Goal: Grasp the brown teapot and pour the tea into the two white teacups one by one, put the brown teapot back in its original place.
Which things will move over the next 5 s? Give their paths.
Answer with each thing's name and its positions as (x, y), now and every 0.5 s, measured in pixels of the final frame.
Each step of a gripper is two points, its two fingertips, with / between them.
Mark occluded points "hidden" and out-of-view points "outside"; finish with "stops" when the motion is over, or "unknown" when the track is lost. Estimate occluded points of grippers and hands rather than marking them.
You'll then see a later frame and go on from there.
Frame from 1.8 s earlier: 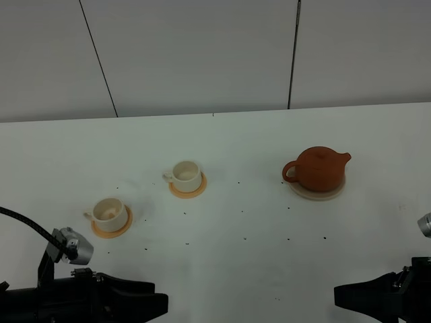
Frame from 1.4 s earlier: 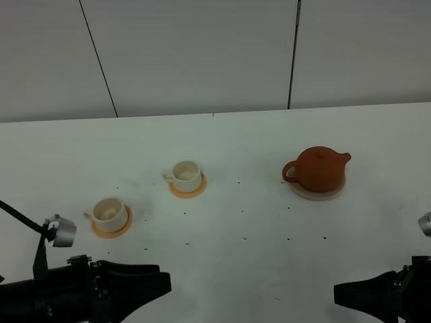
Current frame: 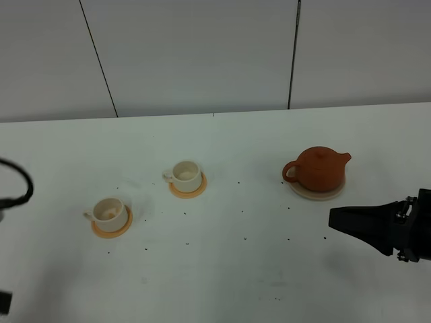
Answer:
right gripper: (329, 220)/(331, 215) (329, 221)/(331, 215) (328, 222)/(330, 216) (324, 216)/(326, 211) (304, 187)/(306, 181) (283, 157)/(286, 152) (264, 138)/(268, 133) (253, 164)/(264, 159) (258, 150)/(271, 151) (251, 148)/(266, 151) (243, 151)/(259, 152)

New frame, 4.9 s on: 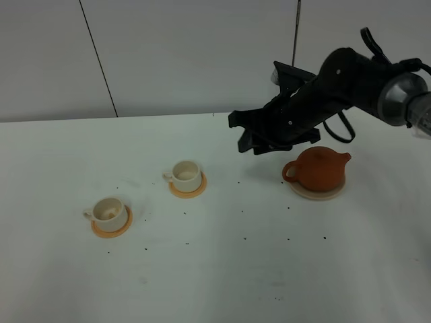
right gripper: (241, 150)/(258, 152) (250, 156)/(266, 153) (262, 167)/(277, 163) (267, 175)/(282, 170) (271, 184)/(286, 179) (277, 193)/(292, 187) (283, 201)/(298, 196) (282, 200)/(297, 195) (281, 199)/(296, 194) (290, 198)/(305, 192) (292, 198)/(307, 192)

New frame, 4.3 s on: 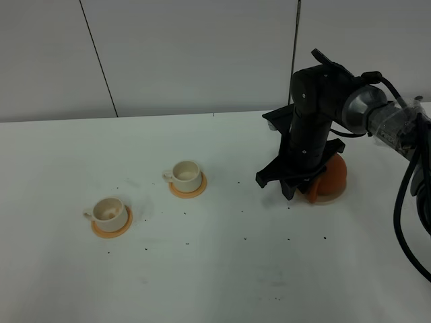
right gripper: (289, 199)/(304, 192) (291, 198)/(306, 192) (293, 198)/(309, 191) (305, 210)/(320, 203) (310, 212)/(325, 205) (309, 205)/(324, 198) (307, 198)/(322, 190) (316, 183)/(333, 179) (324, 192)/(341, 189) (326, 196)/(343, 193) (328, 198)/(344, 195)

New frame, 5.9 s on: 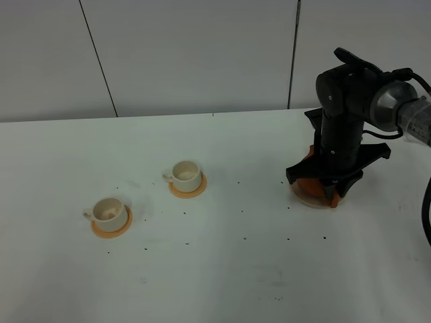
brown clay teapot: (323, 174) (323, 174) (323, 174) (323, 174) (323, 174) (321, 172) (321, 170) (317, 160) (294, 148) (254, 154) (233, 159)
right gripper: (330, 200)/(342, 196) (331, 199)/(342, 196) (332, 198)/(342, 196) (333, 198)/(341, 195) (333, 198)/(341, 195) (331, 192)/(340, 190) (331, 190)/(339, 187) (327, 180)/(336, 177) (311, 166)/(319, 162) (275, 169)/(282, 164) (255, 175)/(261, 170)

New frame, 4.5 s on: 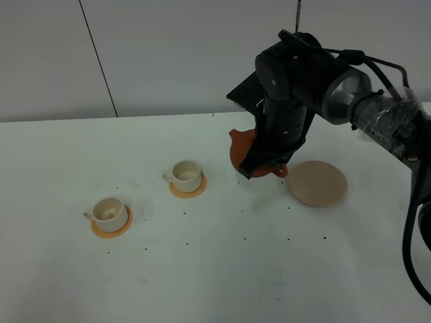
brown clay teapot: (255, 154) (234, 159) (211, 163) (187, 169) (162, 176) (146, 191) (141, 197) (138, 196) (139, 189) stops
right gripper: (276, 169)/(283, 164) (256, 175)/(262, 169) (234, 179)/(239, 173) (212, 185)/(217, 179) (188, 191)/(193, 185) (174, 200)/(177, 193) (169, 202)/(172, 195) (168, 197)/(170, 190) (169, 188)/(170, 181) (169, 185)/(169, 178) (168, 182)/(168, 175)

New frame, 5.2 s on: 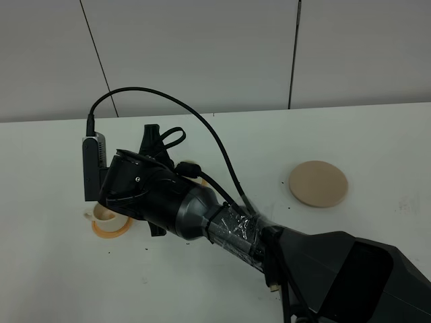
right gripper: (168, 181)/(167, 174) (167, 180)/(166, 174) (167, 179)/(165, 172) (167, 178)/(165, 171) (167, 176)/(165, 170) (168, 174)/(165, 168) (168, 173)/(166, 166) (169, 173)/(166, 166) stops

